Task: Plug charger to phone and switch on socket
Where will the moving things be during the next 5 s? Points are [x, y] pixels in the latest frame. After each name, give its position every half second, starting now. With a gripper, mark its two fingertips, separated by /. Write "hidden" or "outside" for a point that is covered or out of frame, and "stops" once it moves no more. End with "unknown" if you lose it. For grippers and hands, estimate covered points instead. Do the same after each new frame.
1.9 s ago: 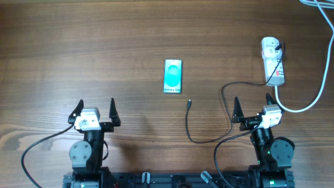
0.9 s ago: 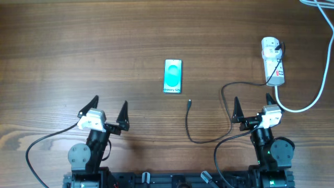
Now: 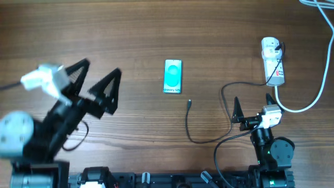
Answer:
robot's left gripper: [90, 58]/[119, 67] [125, 57]/[155, 54] [152, 63]/[178, 61] [160, 72]/[184, 70] [163, 72]/[186, 72] [160, 74]/[183, 74] [161, 73]/[184, 73] [162, 73]/[185, 73] [163, 74]/[183, 74] stops

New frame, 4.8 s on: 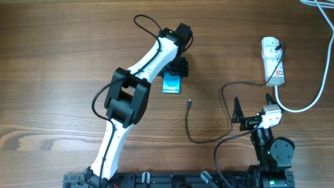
blue-screen Galaxy phone: [172, 77] [172, 77] [173, 70] [175, 43] [174, 40] [170, 39] [165, 38] stops
robot's left gripper: [164, 76]/[182, 77] [165, 76]/[181, 76] [167, 70]/[182, 65] [174, 48]/[177, 31] [173, 45]/[175, 29] [164, 44]/[165, 26] stops
robot's right gripper: [236, 98]/[265, 94] [236, 98]/[265, 94] [236, 98]/[265, 94] [236, 98]/[265, 94] [236, 98]/[265, 94] [236, 98]/[265, 94] [224, 104]/[240, 98] [224, 106]/[234, 98] [232, 91]/[251, 74] [222, 54]/[244, 45] [188, 69]/[213, 63]

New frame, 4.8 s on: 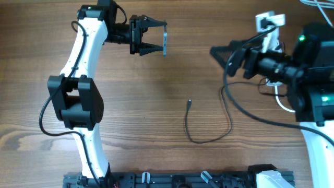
blue-screen Galaxy phone: [165, 38] [165, 38] [165, 38] hidden hidden hidden hidden hidden hidden [180, 42] [179, 42]
robot's left gripper: [164, 45]/[165, 27] [164, 45]/[165, 27] [164, 45]/[165, 27] [164, 46]/[165, 28] [163, 48]/[165, 30] [163, 48]/[165, 30] [163, 48]/[165, 30] [163, 48]/[165, 30] [163, 51]/[165, 27] stops
robot's right gripper: [211, 51]/[229, 45] [171, 50]/[201, 46] [146, 55]/[175, 51] [155, 42]/[182, 41] [158, 42]/[179, 43] [162, 41]/[173, 41] [163, 40]/[171, 41] [164, 40]/[168, 40] [166, 41]/[167, 41] [185, 39]/[186, 40] [184, 40]/[184, 41]

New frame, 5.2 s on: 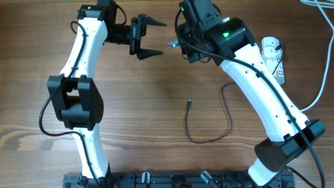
blue-screen Galaxy phone: [179, 42] [178, 41] [178, 43] [178, 44] [178, 42] [176, 41] [161, 40] [162, 42] [163, 44] [165, 45] [167, 46]
robot's left gripper: [163, 51]/[165, 25] [170, 55]/[174, 33] [170, 52]/[174, 34] [172, 47]/[173, 38] [173, 42]/[173, 42] [171, 40]/[171, 39] [159, 40]/[159, 40] [160, 43]/[160, 43] [159, 43]/[159, 43] [163, 46]/[163, 46] [165, 46]/[166, 46]
robot's right gripper: [183, 40]/[183, 41] [180, 40]/[180, 41] [182, 41]/[182, 42] [179, 43]/[179, 43] [178, 41]/[178, 44] [188, 33]/[203, 59] [208, 47]/[234, 61] [204, 53]/[230, 65] [203, 51]/[229, 61] [203, 64]/[229, 74] [198, 61]/[223, 71]

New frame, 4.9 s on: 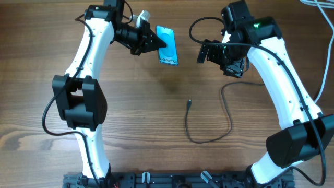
blue-screen Galaxy phone: [166, 45] [172, 46] [175, 46] [164, 43] [157, 41] [149, 41] [145, 45] stops
robot's left gripper: [165, 46]/[165, 46] [171, 46]/[171, 46] [174, 47]/[174, 47] [163, 44]/[163, 44] [157, 42]/[157, 42] [148, 42]/[148, 41] [143, 45]/[143, 45] stops
robot's right gripper: [199, 61]/[223, 72] [188, 66]/[214, 71] [187, 65]/[213, 69] [187, 64]/[213, 69] [186, 63]/[212, 68] [181, 63]/[206, 67] [181, 89]/[204, 92] [185, 105]/[203, 108] [183, 105]/[200, 109] [184, 106]/[200, 110] [183, 109]/[194, 111]

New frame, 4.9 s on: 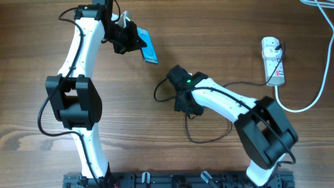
blue-screen Galaxy phone: [147, 46] [147, 46] [147, 47] [147, 47] [149, 47] [161, 45] [173, 41] [180, 36] [180, 37] [184, 41] [184, 42]
black charger cable plug: hidden hidden hidden hidden hidden hidden [184, 93] [186, 89] [181, 82] [182, 76] [182, 75]
robot's left gripper: [145, 46]/[145, 46] [145, 46]/[145, 46] [145, 47]/[145, 47] [145, 47]/[145, 47] [145, 47]/[145, 47] [150, 46]/[150, 46] [181, 48]/[181, 48] [177, 37]/[177, 37] [180, 39]/[181, 39] [182, 42]/[182, 42] [182, 43]/[182, 43]
robot's right gripper: [182, 108]/[194, 111] [184, 109]/[191, 110] [185, 109]/[190, 110] [186, 108]/[191, 109] [188, 108]/[190, 109] [188, 109]/[189, 109] [189, 102]/[190, 102] [186, 96]/[186, 96] [179, 89]/[179, 89] [181, 83]/[182, 83] [181, 82]/[181, 82]

